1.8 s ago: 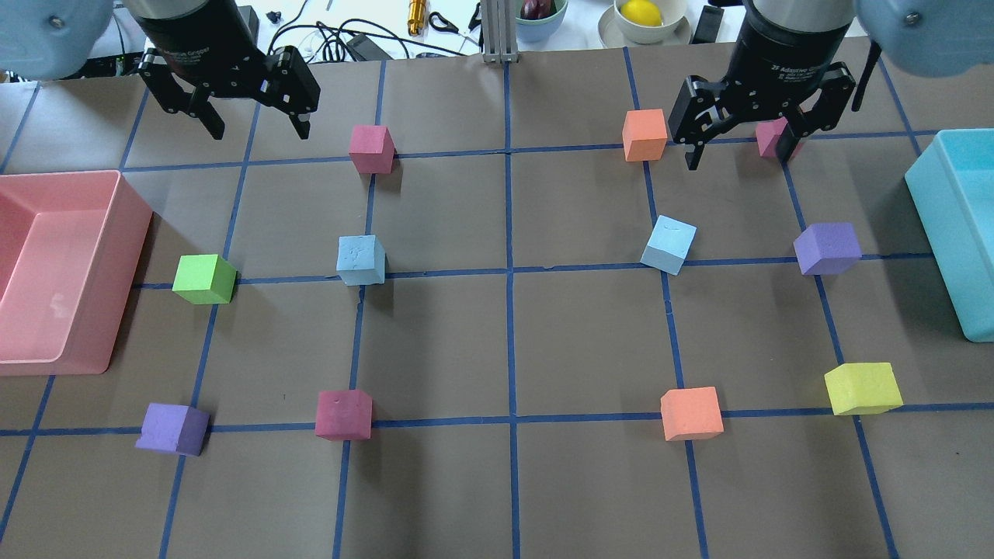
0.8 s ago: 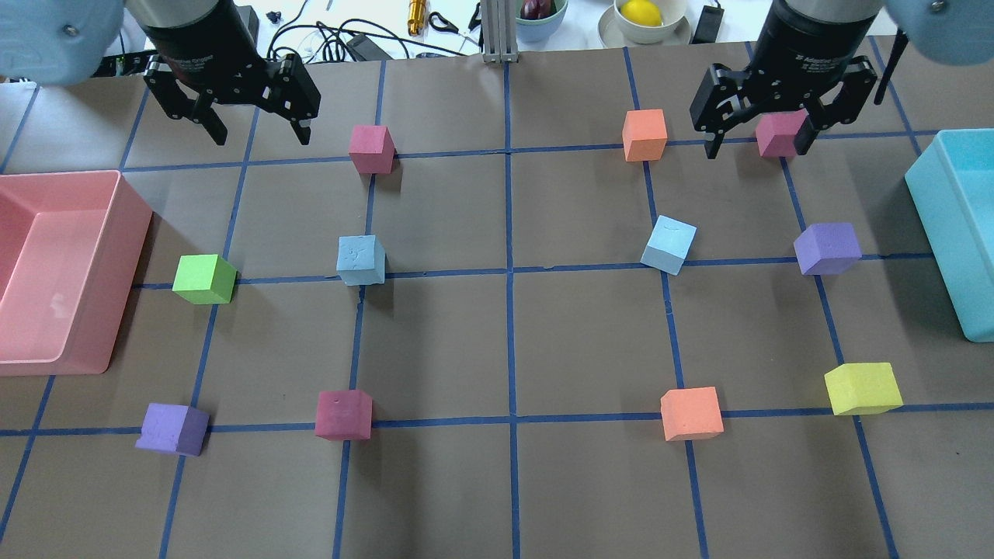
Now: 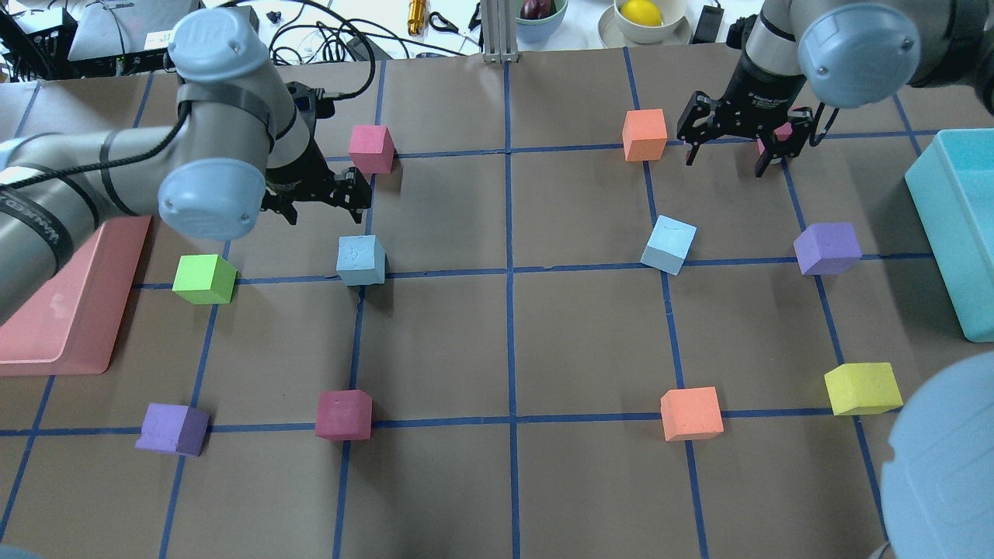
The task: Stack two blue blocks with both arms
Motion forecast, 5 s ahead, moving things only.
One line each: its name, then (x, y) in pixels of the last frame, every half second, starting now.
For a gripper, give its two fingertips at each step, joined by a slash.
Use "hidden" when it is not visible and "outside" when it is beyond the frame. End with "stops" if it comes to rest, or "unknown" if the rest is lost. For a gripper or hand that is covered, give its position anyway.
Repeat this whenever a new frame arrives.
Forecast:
light blue block: (360, 259) (360, 259) (360, 259) (361, 256) (362, 239) (356, 219) (350, 202) (349, 198) (349, 202) (357, 207) (374, 218)
light blue block: (668, 244) (668, 244) (668, 244) (668, 246) (661, 240) (589, 270) (530, 305) (517, 325) (512, 336) stops
robot's left gripper: (299, 222)/(358, 220) (329, 256)/(383, 253) (337, 263)/(387, 260) (349, 261)/(379, 259) (346, 240)/(377, 238) (343, 221)/(373, 219) (335, 201)/(364, 199) (335, 199)/(366, 197) (334, 202)/(366, 200) (340, 207)/(372, 206) (358, 218)/(391, 216)
robot's right gripper: (690, 161)/(753, 173) (650, 199)/(704, 218) (646, 228)/(698, 248) (644, 240)/(693, 259) (646, 240)/(678, 252) (563, 265)/(601, 271) (507, 313)/(544, 311) (501, 332)/(536, 330) (494, 345)/(529, 344) (489, 340)/(540, 338) (499, 309)/(558, 309)

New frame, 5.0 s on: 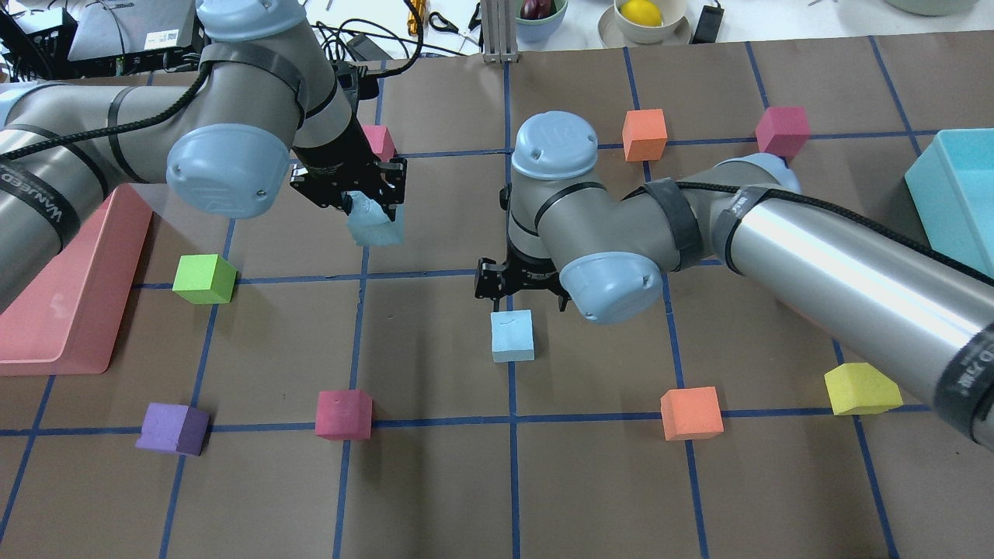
light blue block: (374, 219) (424, 253) (475, 287) (496, 302) (508, 311) (511, 316) stops
robot's left gripper: (359, 219)/(392, 217) (403, 251)/(436, 248) (461, 289)/(494, 287) (483, 300)/(516, 298) (492, 309)/(524, 307) (497, 318)/(529, 316) (496, 323)/(529, 321) (481, 313)/(543, 310) (454, 254)/(520, 245) (301, 180)/(374, 170) (187, 157)/(270, 156)
robot's right gripper: (501, 306)/(561, 306) (587, 251)/(649, 250) (652, 235)/(723, 234) (674, 228)/(752, 227) (683, 235)/(765, 233) (701, 212)/(786, 214) (709, 213)/(793, 214) stops

